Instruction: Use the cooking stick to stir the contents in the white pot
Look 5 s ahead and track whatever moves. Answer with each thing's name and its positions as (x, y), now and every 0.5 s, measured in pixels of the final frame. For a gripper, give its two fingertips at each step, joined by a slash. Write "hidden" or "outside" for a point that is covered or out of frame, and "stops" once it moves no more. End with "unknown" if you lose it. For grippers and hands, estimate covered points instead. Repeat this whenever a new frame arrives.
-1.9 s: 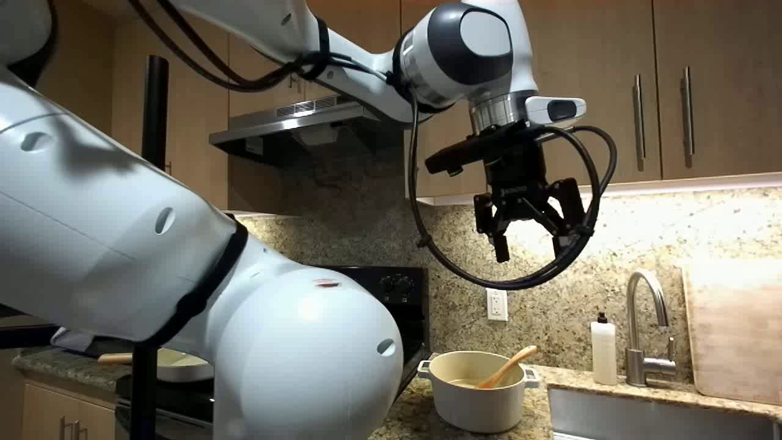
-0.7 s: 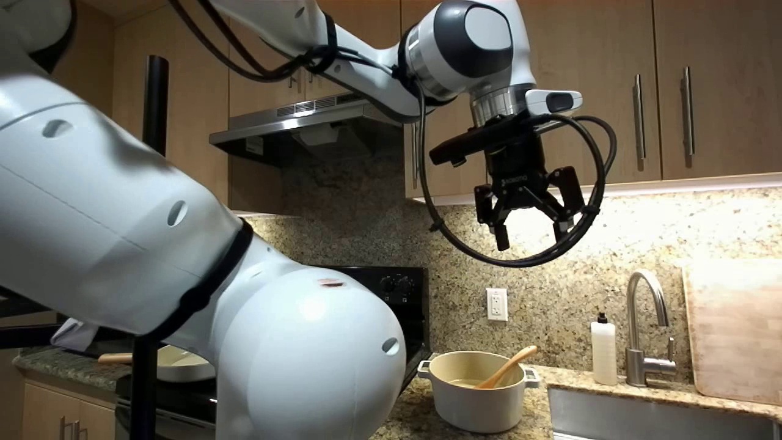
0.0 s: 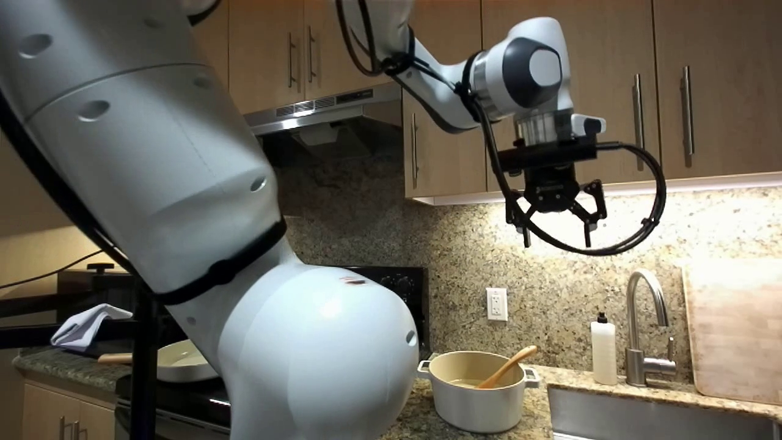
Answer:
gripper: (587, 247)/(531, 248) (563, 276)/(515, 269) (532, 314)/(493, 302) (535, 305)/(496, 294) (550, 302)/(516, 284) (554, 305)/(527, 284) (543, 315)/(518, 293) (549, 334)/(527, 308) (540, 338)/(521, 312) (534, 356)/(518, 327) (534, 362)/(519, 332)

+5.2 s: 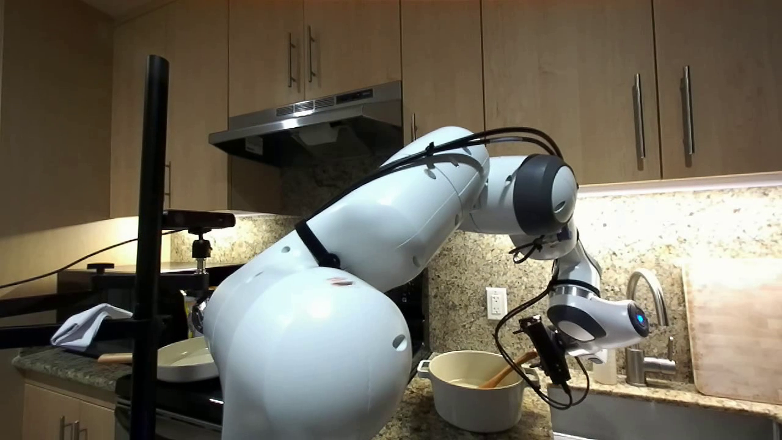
wooden spatula: (501, 376) (501, 376) (501, 377) (500, 378) (496, 377) (490, 370) (490, 367) (498, 365) (512, 363) (513, 360) (505, 362)
gripper: (530, 366)/(515, 335) (527, 373)/(519, 350) (531, 370)/(520, 343) (531, 371)/(520, 347) (525, 359)/(521, 350) (519, 346)/(514, 338) (522, 347)/(518, 340) (539, 335)/(535, 327) (550, 330)/(545, 323) (544, 336)/(541, 329) (541, 338)/(537, 332)

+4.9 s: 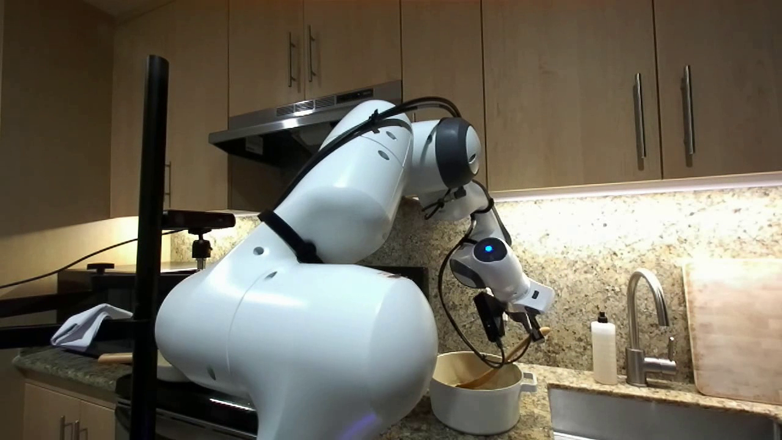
gripper: (539, 342)/(536, 335) (545, 338)/(541, 331) (539, 357)/(536, 350) (543, 364)/(540, 356) (551, 366)/(547, 358) (552, 357)/(548, 350) (547, 343)/(543, 337) (548, 323)/(542, 318) (536, 319)/(530, 314) (523, 329)/(518, 323) (532, 338)/(528, 332)

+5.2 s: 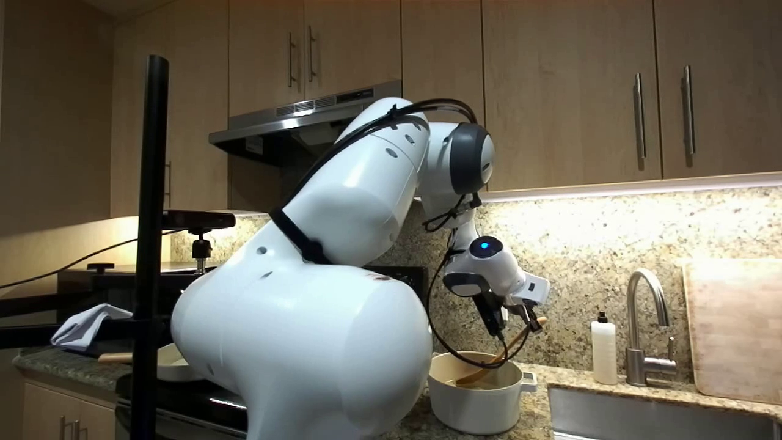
wooden spatula: (499, 358) (497, 350) (482, 345) (470, 342) (469, 339) (470, 338) (486, 330) (495, 334) (499, 338) (494, 331) (479, 312)
white pot: (474, 392) (474, 392) (467, 385) (459, 380) stops
gripper: (536, 332)/(532, 326) (542, 328)/(538, 322) (526, 327)/(523, 320) (508, 322)/(505, 316) (506, 319)/(503, 313) (505, 319)/(502, 313) (528, 303)/(525, 297) (505, 317)/(503, 311) (502, 325)/(502, 317) (493, 319)/(493, 312) (468, 303)/(469, 296)

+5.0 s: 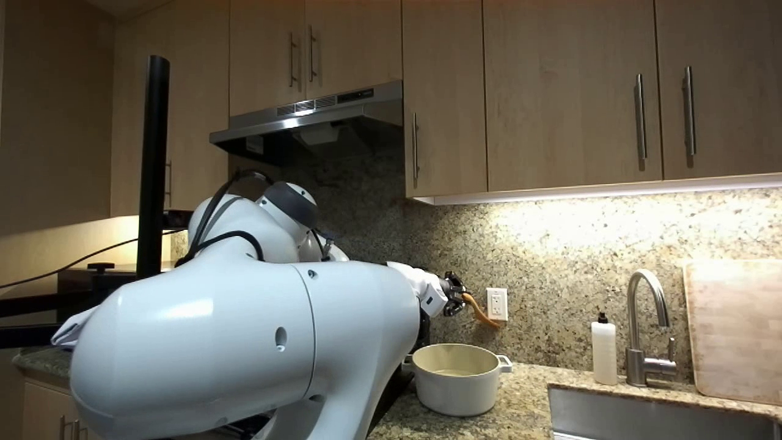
wooden spatula: (479, 312) (468, 284) (468, 252) (484, 246) (477, 253) (468, 260) (465, 288) (491, 339) (528, 398) (529, 422) (516, 433)
gripper: (468, 303)/(469, 296) (457, 279)/(457, 271) (455, 248)/(456, 241) (474, 243)/(475, 236) (466, 250)/(467, 243) (463, 251)/(464, 244) (466, 270)/(467, 262) (485, 308)/(485, 300) (575, 346)/(573, 335) (591, 375)/(578, 343) (597, 365)/(578, 323)

